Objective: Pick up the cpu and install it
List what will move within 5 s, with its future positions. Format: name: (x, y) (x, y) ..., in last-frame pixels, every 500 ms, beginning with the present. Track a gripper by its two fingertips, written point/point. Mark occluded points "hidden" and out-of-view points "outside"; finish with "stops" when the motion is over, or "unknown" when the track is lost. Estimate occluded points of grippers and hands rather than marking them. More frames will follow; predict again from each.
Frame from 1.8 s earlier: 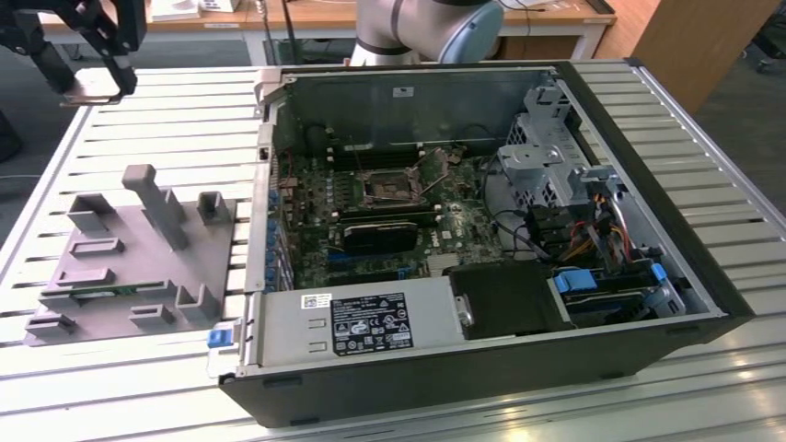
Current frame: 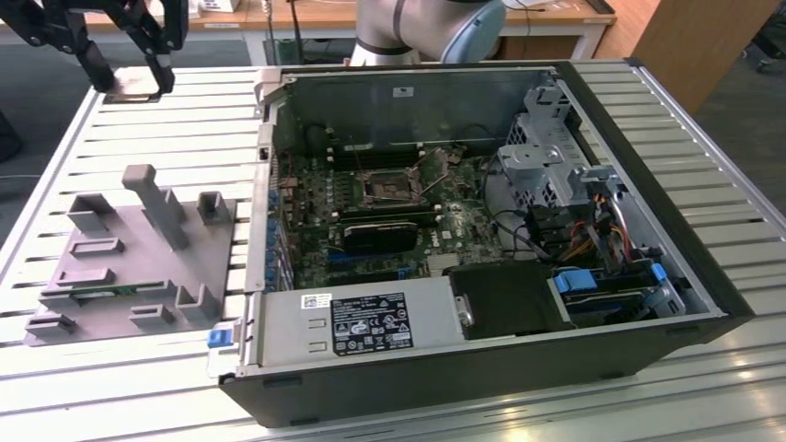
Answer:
silver square CPU: (131, 83) (144, 82) (157, 81) (170, 80) (186, 78) (205, 75) (227, 72) (247, 70) (263, 69) (279, 70) (293, 71)
gripper: (172, 112)/(120, 113) (179, 112)/(128, 112) (190, 111)/(138, 111) (204, 109)/(153, 109) (220, 105)/(170, 105) (241, 100)/(192, 100) (264, 97)/(216, 97) (278, 93)/(231, 93) (294, 93)/(248, 93) (308, 93)/(262, 93) (320, 94)/(275, 94)

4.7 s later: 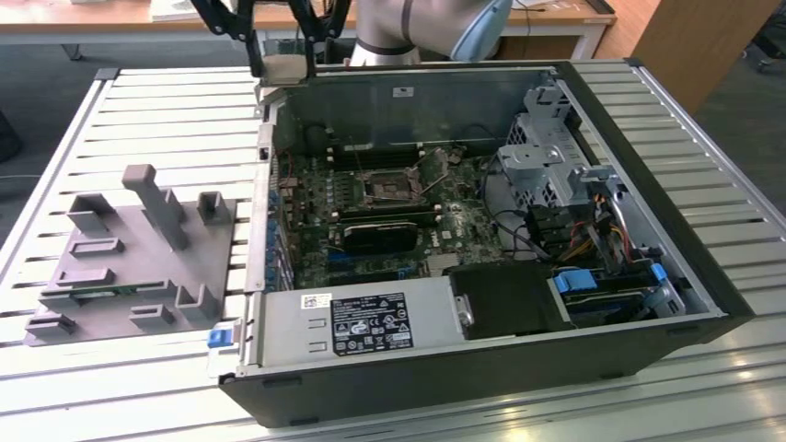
silver square CPU: (285, 70) (298, 71) (311, 72) (323, 73) (336, 74) (348, 75) (361, 76) (372, 75) (382, 74) (392, 73) (402, 72)
gripper: (313, 93)/(268, 93) (326, 94)/(281, 94) (337, 95)/(293, 95) (348, 95)/(304, 95) (359, 96)/(315, 96) (371, 96)/(327, 96) (385, 96)/(342, 96) (394, 94)/(352, 94) (401, 92)/(360, 92) (407, 91)/(366, 91) (419, 89)/(379, 90)

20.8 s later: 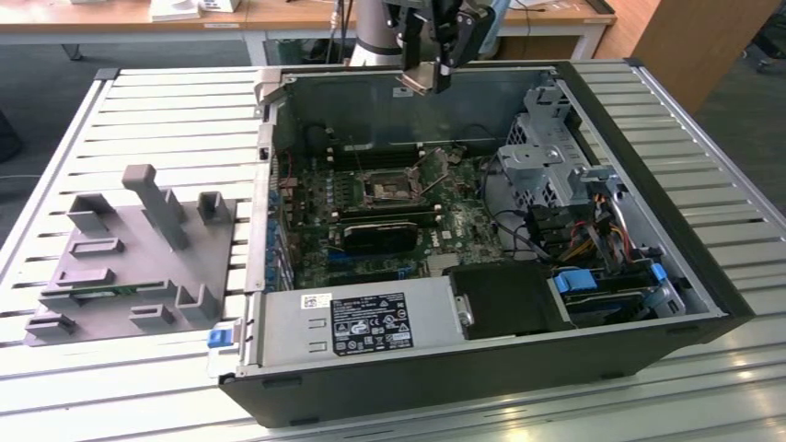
gripper: (438, 105)/(412, 86) (438, 105)/(412, 86) (437, 106)/(412, 86) (436, 106)/(412, 86) (436, 106)/(412, 86) (435, 106)/(412, 86) (434, 108)/(413, 87) (433, 111)/(415, 90) (431, 114)/(416, 92) (430, 117)/(418, 95) (428, 121)/(420, 97)

